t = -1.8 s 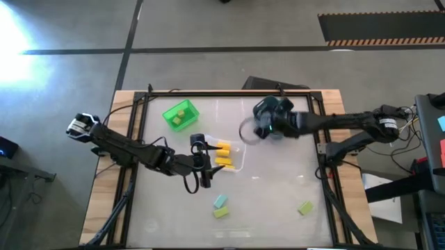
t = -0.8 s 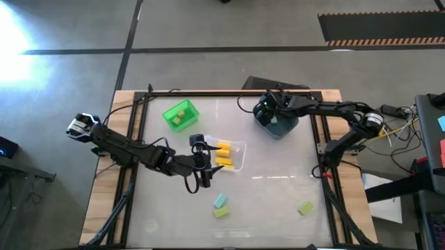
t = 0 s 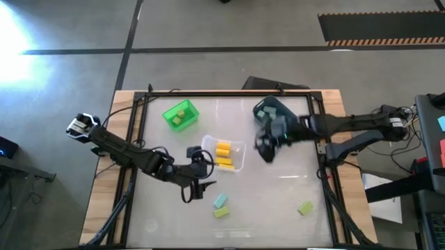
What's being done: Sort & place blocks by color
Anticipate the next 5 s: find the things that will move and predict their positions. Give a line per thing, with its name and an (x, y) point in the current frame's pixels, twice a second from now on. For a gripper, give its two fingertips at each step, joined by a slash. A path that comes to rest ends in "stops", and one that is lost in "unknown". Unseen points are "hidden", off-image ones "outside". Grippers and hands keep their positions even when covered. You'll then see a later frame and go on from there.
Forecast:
light blue block: (220, 201) (220, 201) hidden hidden hidden hidden hidden hidden hidden hidden (264, 122)
robot's left gripper: (215, 166)/(216, 181) (212, 180)/(212, 196) (208, 170)/(209, 186) (202, 159)/(203, 176) (201, 157)/(202, 174) (201, 157)/(201, 174) (201, 157)/(201, 174) (201, 158)/(202, 174) (201, 158)/(202, 175) (207, 170)/(208, 186) (221, 191)/(222, 206)
robot's right gripper: (255, 145)/(259, 137) (251, 193)/(250, 181) (235, 202)/(230, 191) (225, 201)/(220, 191) (225, 203)/(220, 194) (223, 201)/(220, 196) (237, 190)/(235, 184) (261, 120)/(264, 116) (270, 119)/(274, 115) (262, 120)/(267, 113) (262, 139)/(265, 133)

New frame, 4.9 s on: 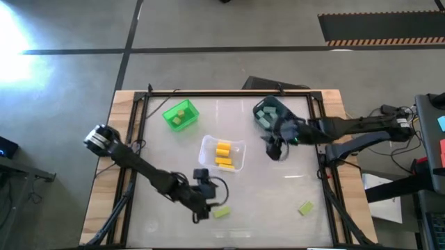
light green block: (221, 212) (221, 212) (221, 212) (220, 210) (207, 183) (196, 156) (185, 129) (179, 112) stops
robot's left gripper: (218, 188)/(218, 202) (222, 199)/(224, 214) (220, 206)/(221, 220) (218, 208)/(218, 213) (206, 182)/(207, 188) (186, 125)/(188, 129) (171, 111)/(175, 115) (172, 109)/(179, 114) (182, 109)/(188, 115) stops
robot's right gripper: (262, 136)/(265, 130) (261, 151)/(262, 145) (259, 152)/(261, 147) (259, 152)/(260, 148) (259, 152)/(260, 149) (258, 152)/(259, 149) (257, 152)/(258, 148) (257, 156)/(258, 152) (273, 187)/(274, 185) (308, 212)/(307, 209) (310, 218)/(307, 206)

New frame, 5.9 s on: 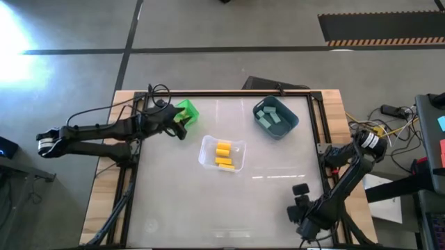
robot's left gripper: (185, 109)/(191, 116) (201, 129)/(204, 139) (222, 152)/(223, 164) (240, 162)/(240, 175) (241, 157)/(242, 169) (242, 158)/(243, 170) (245, 162)/(246, 168) (239, 152)/(241, 157) (176, 113)/(180, 116) (170, 110)/(176, 114) (181, 120)/(186, 126)
robot's right gripper: (302, 213)/(300, 207) (261, 187)/(262, 180) (244, 171)/(244, 165) (243, 168)/(243, 161) (242, 166)/(243, 160) (242, 165)/(242, 159) (242, 165)/(242, 159) (245, 158)/(248, 145) (251, 149)/(256, 139) (251, 150)/(256, 139) (252, 155)/(256, 144)

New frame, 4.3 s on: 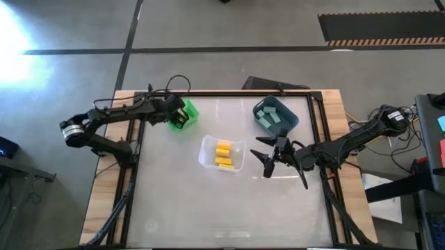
robot's left gripper: (169, 109)/(175, 113) (174, 112)/(180, 117) (189, 139)/(191, 148) (180, 147)/(180, 149) (173, 148)/(173, 148) (175, 149)/(175, 149) (175, 149)/(175, 149) (176, 150)/(176, 150) stops
robot's right gripper: (251, 150)/(256, 139) (251, 153)/(256, 142) (258, 156)/(260, 146) (275, 147)/(277, 140) (281, 144)/(282, 139) (288, 139)/(289, 136) (286, 141)/(287, 138) (283, 144)/(284, 140) stops

